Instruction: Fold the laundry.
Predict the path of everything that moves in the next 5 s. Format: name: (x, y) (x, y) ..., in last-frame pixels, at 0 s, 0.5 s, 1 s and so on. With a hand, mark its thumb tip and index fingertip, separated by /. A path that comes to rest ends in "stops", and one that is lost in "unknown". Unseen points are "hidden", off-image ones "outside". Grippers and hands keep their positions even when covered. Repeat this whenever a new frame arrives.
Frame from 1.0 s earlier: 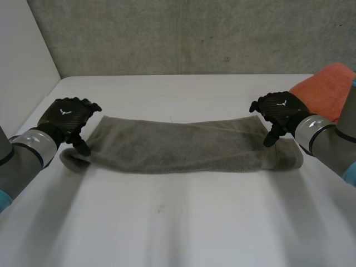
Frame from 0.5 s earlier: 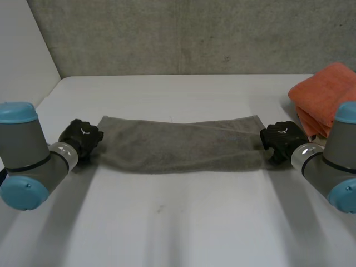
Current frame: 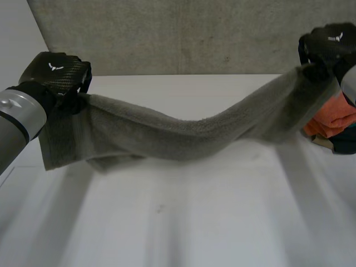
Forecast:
gray towel: (186, 129) (178, 150) (179, 146) (178, 145) (180, 143) (183, 141) (186, 141) (191, 144) (197, 149) stops
left robot hand: (80, 106)/(84, 93) (105, 151)/(114, 111) (77, 166)/(100, 121) (78, 173)/(100, 128) (81, 179)/(101, 140) (85, 182)/(103, 153) (89, 176)/(104, 151) (94, 172)/(108, 146) (100, 182)/(117, 150) (110, 186)/(123, 157) (104, 165)/(117, 147)
right robot hand: (309, 73)/(304, 62) (258, 97)/(256, 55) (289, 152)/(259, 117) (280, 144)/(258, 120) (281, 120)/(268, 104) (295, 91)/(286, 76) (300, 92)/(292, 77) (302, 100)/(295, 86) (303, 111)/(294, 97) (300, 118)/(291, 105) (304, 117)/(295, 103)

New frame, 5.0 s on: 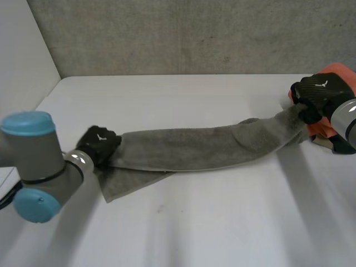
gray towel: (196, 148) (182, 132) (174, 42) (178, 114) (186, 123) (164, 111) (145, 116) (202, 150) (184, 105) (165, 60) (182, 118)
left robot hand: (104, 165)/(117, 147) (87, 103)/(96, 89) outside (84, 140)/(91, 127) (74, 116)/(79, 106) (82, 51)/(92, 39) (45, 33)/(58, 21) (73, 163)/(81, 152) (64, 102)/(71, 93) (56, 41)/(62, 35) (71, 117)/(76, 108)
right robot hand: (304, 117)/(295, 103) (291, 98)/(293, 84) outside (274, 147)/(266, 135) (290, 149)/(275, 121) (206, 180)/(201, 132) (244, 146)/(245, 131) (313, 145)/(300, 134) (292, 100)/(283, 86) (271, 56)/(265, 39) (268, 148)/(265, 129)

